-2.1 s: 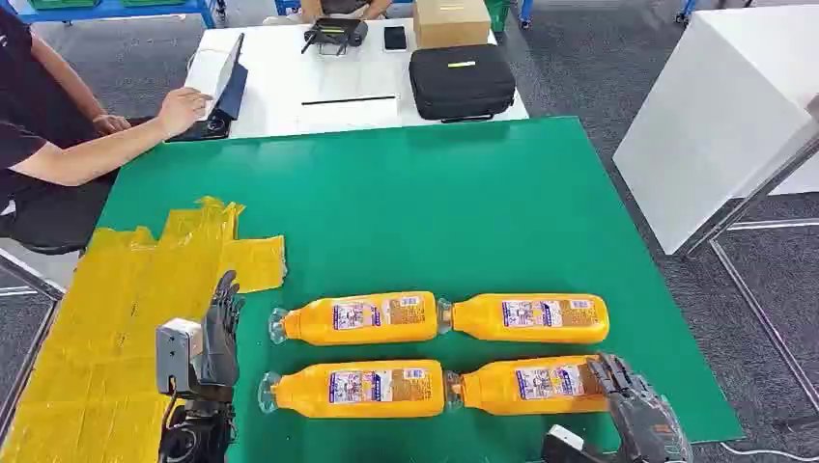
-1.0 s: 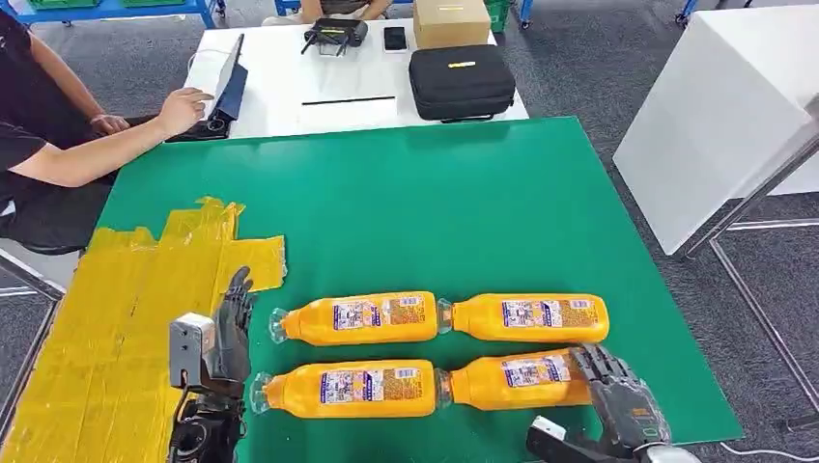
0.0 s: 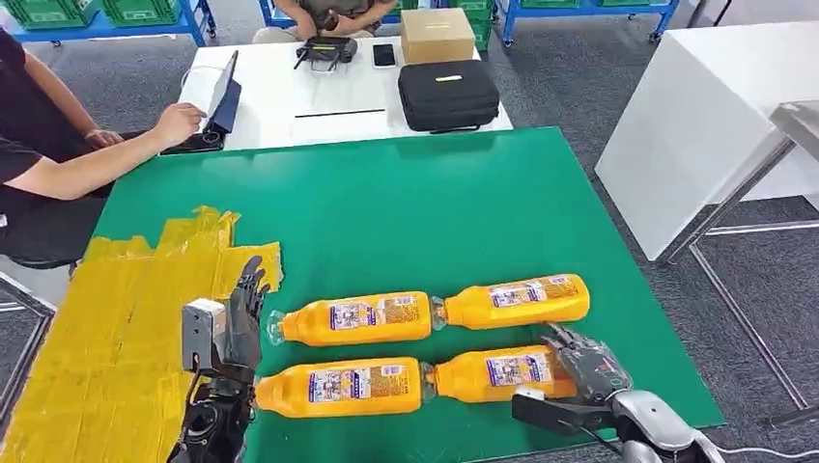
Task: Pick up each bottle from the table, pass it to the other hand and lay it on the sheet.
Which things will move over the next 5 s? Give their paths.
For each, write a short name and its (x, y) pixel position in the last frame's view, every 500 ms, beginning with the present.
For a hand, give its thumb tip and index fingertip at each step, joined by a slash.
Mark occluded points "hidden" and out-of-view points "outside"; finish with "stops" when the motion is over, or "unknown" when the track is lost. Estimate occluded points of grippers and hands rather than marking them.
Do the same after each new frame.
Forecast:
orange detergent bottle: (509, 375) (512, 385) (566, 384) (656, 355) (586, 301) (361, 185) (293, 171) (273, 228) (265, 238) (257, 249) (252, 255)
orange detergent bottle: (335, 388) (334, 397) (326, 403) (319, 405) stops
orange detergent bottle: (514, 302) (524, 315) (531, 317) stops
left robot hand: (238, 294)/(260, 257) (235, 288)/(257, 251) (231, 296)/(254, 258) (243, 304)/(251, 259) (278, 288)/(258, 231) (320, 239)/(284, 173) (310, 215)/(258, 161) (290, 219)/(243, 168) (283, 229)/(242, 183) (275, 238)/(240, 198) (270, 244)/(239, 207)
right robot hand: (540, 402)/(541, 336) (549, 415)/(552, 353) (573, 419)/(571, 351) (602, 392)/(609, 323) (546, 342)/(558, 277) (380, 243)/(402, 191) (326, 240)/(348, 182) (299, 266)/(319, 211) (301, 279)/(311, 218) (303, 292)/(303, 226) (305, 299)/(296, 230)
human hand on the left: (197, 125)/(207, 114) (198, 124)/(207, 112) (194, 114)/(202, 100) (180, 98)/(188, 82) (165, 100)/(175, 87) (134, 133)/(146, 121) (132, 137)/(146, 130) (125, 142)/(138, 136) stops
human hand on the right: (113, 133)/(123, 141) (115, 130)/(125, 138) (116, 123)/(126, 132) (112, 123)/(121, 132) (101, 125)/(112, 133) (79, 118)/(99, 120) (72, 113)/(88, 123) stops

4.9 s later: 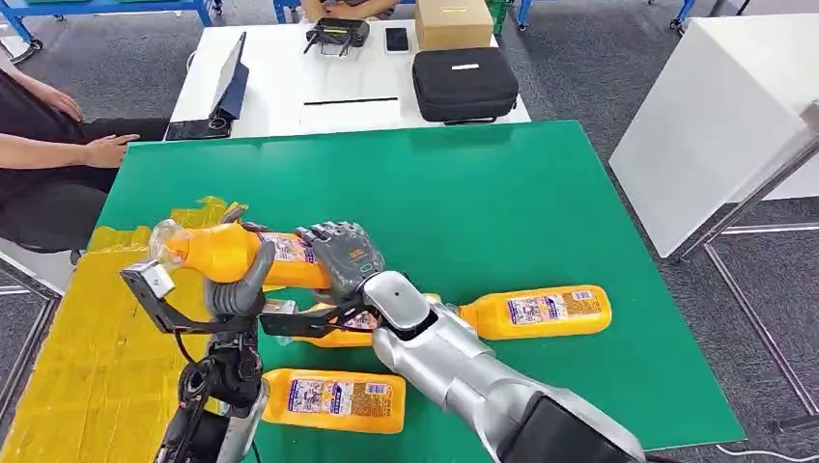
orange detergent bottle: (252, 256) (242, 251) (186, 238) (119, 237) (100, 240) (143, 260) (195, 284) stops
left robot hand: (270, 244)/(239, 207) (259, 238)/(227, 202) (212, 219)/(172, 189) (165, 197)/(139, 206) (145, 184)/(132, 206) (185, 227)/(178, 226) (238, 287)/(234, 257) (238, 287)/(235, 258) (238, 287)/(235, 258) (238, 287)/(235, 258) (235, 283)/(226, 251)
right robot hand: (305, 299)/(297, 230) (313, 300)/(307, 229) (357, 297)/(368, 226) (403, 275)/(409, 211) (426, 266)/(426, 203) (398, 299)/(394, 223) (357, 343)/(351, 252) (359, 347)/(348, 257) (359, 349)/(345, 259) (358, 350)/(343, 262) (357, 358)/(339, 281)
human hand on the left: (125, 142)/(139, 136) (126, 142)/(140, 136) (130, 135)/(145, 134) (138, 93)/(166, 106) (144, 79)/(169, 92) (141, 100)/(156, 105) (135, 126)/(144, 126) (137, 126)/(148, 129) (136, 129)/(148, 132) (117, 142)/(128, 150) (114, 144)/(124, 149)
human hand on the right: (67, 110)/(83, 121) (67, 110)/(83, 121) (68, 110)/(84, 121) (67, 110)/(83, 121) (70, 110)/(87, 121) (72, 112)/(88, 123) (70, 115)/(87, 127) (70, 115)/(87, 127) (71, 116)/(88, 128) (93, 130)/(120, 124) (102, 135)/(133, 129)

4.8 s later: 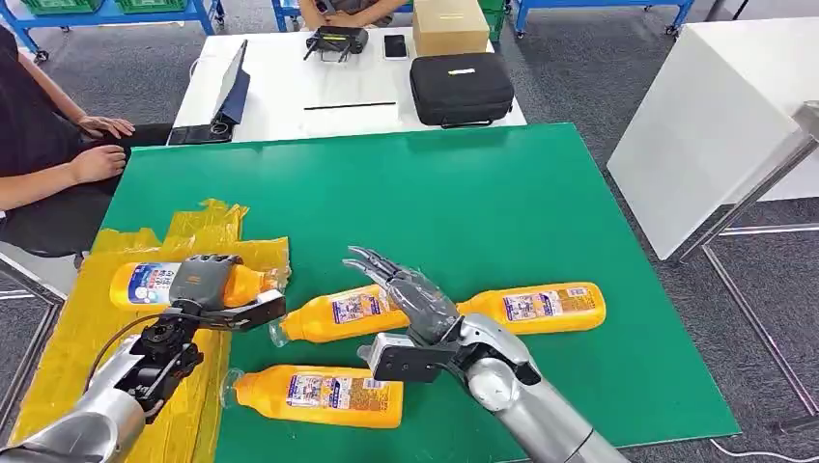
orange detergent bottle: (195, 284) (196, 284) (194, 285) (192, 285) (189, 284) (189, 273) (196, 248) (200, 136) (206, 110) stops
left robot hand: (238, 287)/(235, 258) (230, 279)/(211, 240) (228, 277)/(208, 240) (226, 274)/(205, 239) (180, 243)/(152, 199) (144, 220)/(113, 165) (140, 219)/(114, 154) (141, 215)/(116, 150) (144, 205)/(122, 145) (152, 204)/(131, 147) (155, 205)/(138, 151)
right robot hand: (358, 350)/(343, 262) (354, 368)/(333, 308) (354, 370)/(332, 313) (353, 371)/(330, 318) (359, 356)/(351, 280) (358, 356)/(358, 265) (343, 385)/(335, 301) (328, 398)/(318, 319) (321, 419)/(308, 349) (326, 433)/(313, 366) (329, 431)/(322, 355)
human hand on the left: (115, 148)/(125, 156) (113, 137)/(123, 139) (107, 159)/(118, 165) (101, 181)/(112, 191) (103, 195)/(116, 207) (123, 205)/(133, 224) (168, 213)/(164, 248) (189, 149)/(215, 168) (173, 100)/(193, 112) (134, 135)/(145, 144) (122, 165)/(134, 172)
human hand on the right: (102, 136)/(133, 129) (102, 133)/(133, 128) (104, 133)/(134, 127) (105, 133)/(134, 127) (104, 131)/(134, 125) (104, 129)/(133, 124) (105, 128)/(134, 123) (104, 128)/(133, 123) (101, 124)/(129, 119) (88, 119)/(111, 118) (69, 113)/(87, 111)

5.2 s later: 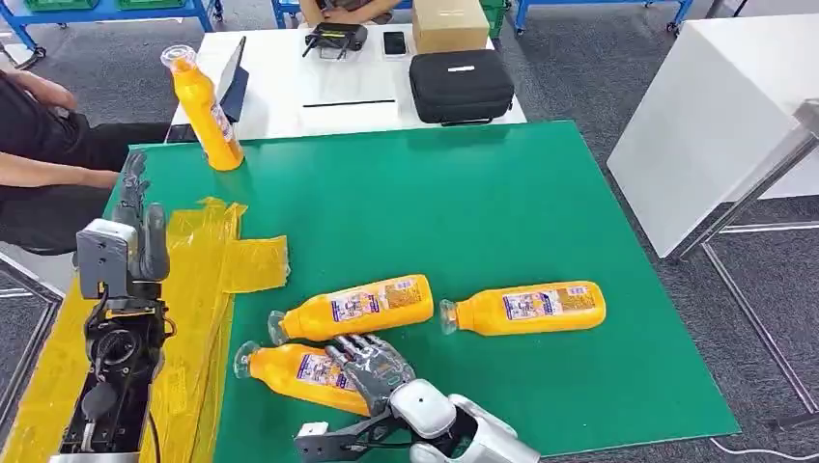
orange detergent bottle: (321, 379) (315, 379) (312, 379) (311, 379) (309, 379) (308, 379) (312, 364) (367, 330) (396, 255) (385, 159) (330, 141)
orange detergent bottle: (527, 308) (517, 305) (514, 305) (512, 305) (509, 303) (509, 301) (511, 303) (516, 305) stops
left robot hand: (156, 205)/(141, 152) (158, 190)/(145, 133) (156, 179)/(144, 118) (151, 170)/(140, 108) (146, 161)/(136, 97) (148, 158)/(140, 94) (154, 162)/(146, 98) (128, 202)/(117, 140) (140, 216)/(126, 158) (190, 197)/(175, 142) (244, 190)/(212, 132)
right robot hand: (330, 430)/(326, 348) (323, 427)/(318, 349) (320, 426)/(314, 348) (320, 422)/(315, 347) (320, 417)/(318, 347) (321, 413)/(320, 347) (335, 406)/(330, 338) (383, 381)/(392, 314) (402, 315)/(427, 249) (389, 227)/(422, 160) (340, 207)/(368, 137)
human hand on the left: (120, 174)/(133, 182) (118, 180)/(131, 188) (116, 184)/(129, 192) (110, 184)/(123, 192) (101, 182)/(116, 190) (100, 180)/(116, 188) (104, 181)/(119, 188) (105, 176)/(117, 185) (105, 172)/(115, 180) stops
human hand on the right: (61, 111)/(77, 107) (56, 123)/(70, 120) (54, 129)/(69, 126) (55, 131)/(70, 128) (56, 133)/(71, 131) (59, 133)/(74, 130) (60, 133)/(76, 130) (54, 124)/(69, 121) (50, 117)/(65, 113) stops

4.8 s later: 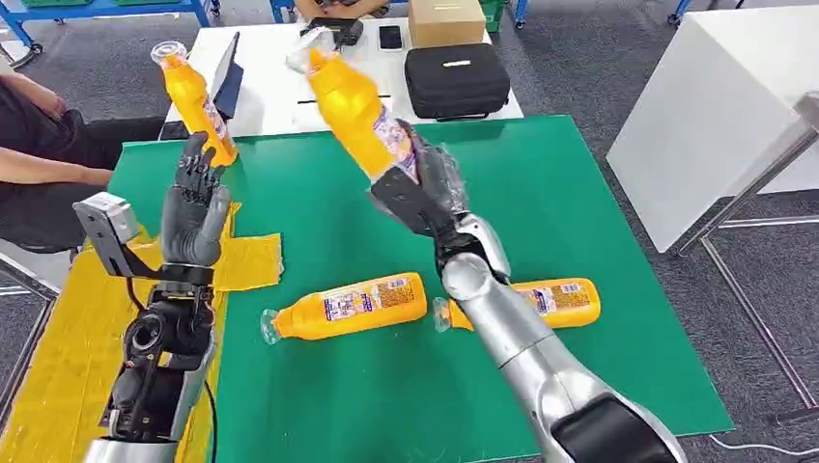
orange detergent bottle: (363, 120) (291, 166) (260, 192) (253, 201) (249, 206) (201, 200) (116, 208) (140, 260) (172, 284) (177, 283) (181, 281)
left robot hand: (224, 187)/(202, 133) (267, 193)/(224, 132) (258, 185)/(223, 150) (262, 186)/(237, 155) (265, 187)/(246, 158) (229, 185)/(183, 159) (167, 195)/(93, 177) (195, 237)/(181, 215) (217, 279)/(212, 249) (230, 270)/(214, 238) (242, 260)/(217, 227)
right robot hand: (370, 194)/(399, 121) (306, 222)/(332, 155) (290, 247)/(301, 170) (285, 256)/(294, 178) (280, 264)/(292, 184) (310, 250)/(335, 170) (377, 211)/(410, 144) (375, 219)/(398, 160) (372, 229)/(388, 179) (365, 243)/(384, 196) (359, 256)/(379, 214)
human hand on the left: (106, 171)/(114, 178) (106, 169)/(114, 175) (106, 169)/(114, 175) (106, 169)/(114, 175) (106, 169)/(114, 175) (106, 169)/(114, 175) (107, 168)/(116, 175) (109, 168)/(117, 174) (111, 166)/(120, 171) (115, 153)/(124, 159) (119, 140)/(128, 148)
human hand on the right: (51, 115)/(67, 111) (51, 114)/(67, 110) (51, 114)/(67, 110) (51, 114)/(67, 110) (51, 114)/(67, 110) (52, 114)/(68, 110) (56, 114)/(71, 110) (58, 114)/(73, 111) (63, 114)/(78, 112) (75, 117)/(90, 115) (86, 120)/(102, 117)

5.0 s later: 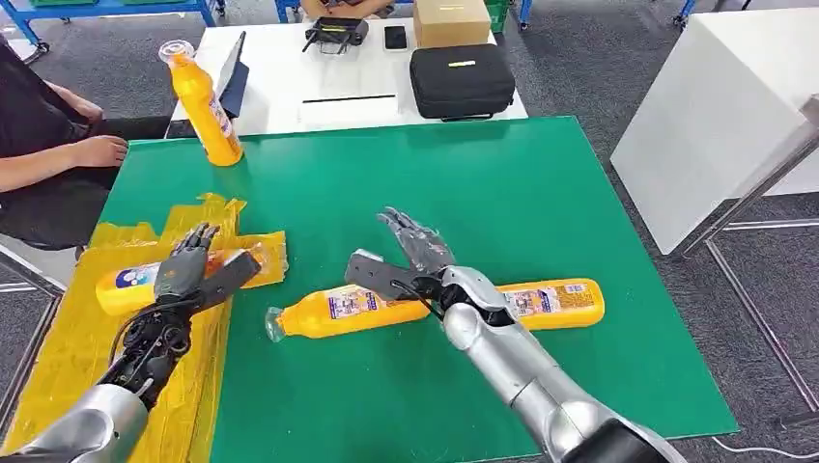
orange detergent bottle: (182, 281) (182, 283) (182, 285) (171, 139) (190, 141) (201, 142) stops
orange detergent bottle: (352, 307) (352, 307) (352, 307) (361, 304) (362, 304) (362, 304) (361, 287) (398, 185) (409, 176) (334, 150) (309, 158)
left robot hand: (243, 260)/(218, 226) (193, 235)/(157, 200) (143, 211)/(97, 174) (156, 201)/(111, 156) (173, 192)/(132, 143) (183, 187)/(145, 136) (180, 189)/(153, 142) (164, 198)/(148, 161) (195, 206)/(138, 161) (238, 196)/(179, 141) (255, 186)/(198, 142)
right robot hand: (358, 257)/(379, 215) (353, 300)/(365, 247) (348, 343)/(351, 279) (358, 340)/(371, 275) (363, 339)/(370, 277) (366, 337)/(370, 279) (369, 320)/(376, 263) (403, 237)/(424, 171) (409, 225)/(435, 160) (351, 205)/(369, 139) (330, 213)/(347, 145)
human hand on the left: (119, 139)/(128, 147) (144, 196)/(147, 218) (169, 252)/(165, 289) (164, 153)/(211, 176) (154, 163)/(181, 179) (132, 173)/(146, 184) (104, 182)/(117, 190) (100, 182)/(111, 191) (99, 179)/(110, 188) (93, 176)/(96, 191) outside
human hand on the right: (87, 120)/(102, 118) (90, 120)/(106, 120) (92, 120)/(110, 123) (97, 120)/(115, 123) (92, 123)/(109, 124) (79, 121)/(98, 122) (60, 114)/(82, 117) (55, 110)/(77, 113) stops

